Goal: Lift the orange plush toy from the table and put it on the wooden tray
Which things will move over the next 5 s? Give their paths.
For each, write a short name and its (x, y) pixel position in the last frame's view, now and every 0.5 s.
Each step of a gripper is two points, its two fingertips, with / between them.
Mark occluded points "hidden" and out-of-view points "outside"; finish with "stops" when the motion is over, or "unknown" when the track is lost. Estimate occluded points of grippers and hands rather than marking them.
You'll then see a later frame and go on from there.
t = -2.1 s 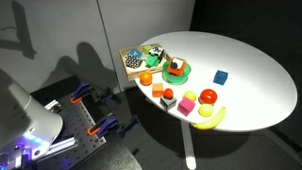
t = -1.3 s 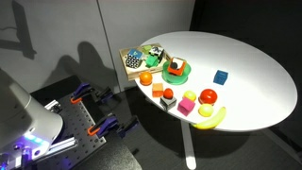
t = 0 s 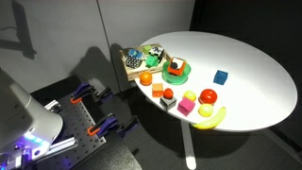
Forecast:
gripper: outside outside outside (142, 3)/(124, 1) (155, 13)/(137, 10) (160, 28)/(144, 23) (158, 45)/(144, 39) (158, 56)/(144, 50) (158, 56)/(144, 50) (157, 64)/(143, 58) (159, 72)/(142, 69)

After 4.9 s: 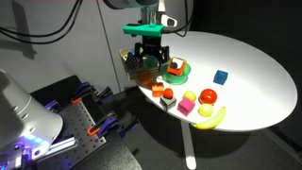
gripper: (159, 72)/(142, 68) (159, 72)/(140, 70) (159, 71)/(140, 72) (156, 71)/(137, 71) (156, 71)/(137, 71) (152, 72)/(134, 72) (152, 70)/(135, 71) (153, 73)/(136, 74) (153, 74)/(137, 76) stops

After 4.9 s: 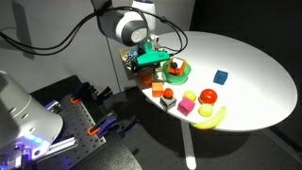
orange ball-shaped toy fruit: (146, 78) (146, 78) (147, 78) (147, 73) (144, 68) (141, 62) (141, 55) (143, 52) (144, 52) (145, 52) (144, 56)
gripper: (153, 75)/(138, 77) (152, 76)/(140, 79) (153, 76)/(141, 78) (153, 72)/(141, 74) (150, 67)/(137, 68) (147, 61)/(134, 61) (147, 55)/(135, 55) (149, 50)/(137, 50) (150, 50)/(139, 50) (152, 53)/(138, 52) (150, 51)/(137, 46)

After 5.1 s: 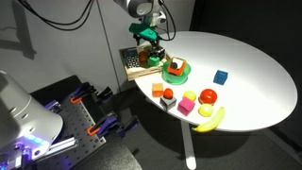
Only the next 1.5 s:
yellow banana: (212, 122) (198, 161) hidden hidden
gripper: (151, 51)/(138, 45) (155, 49)/(143, 44) (158, 51)/(146, 47) (153, 48)/(139, 43)

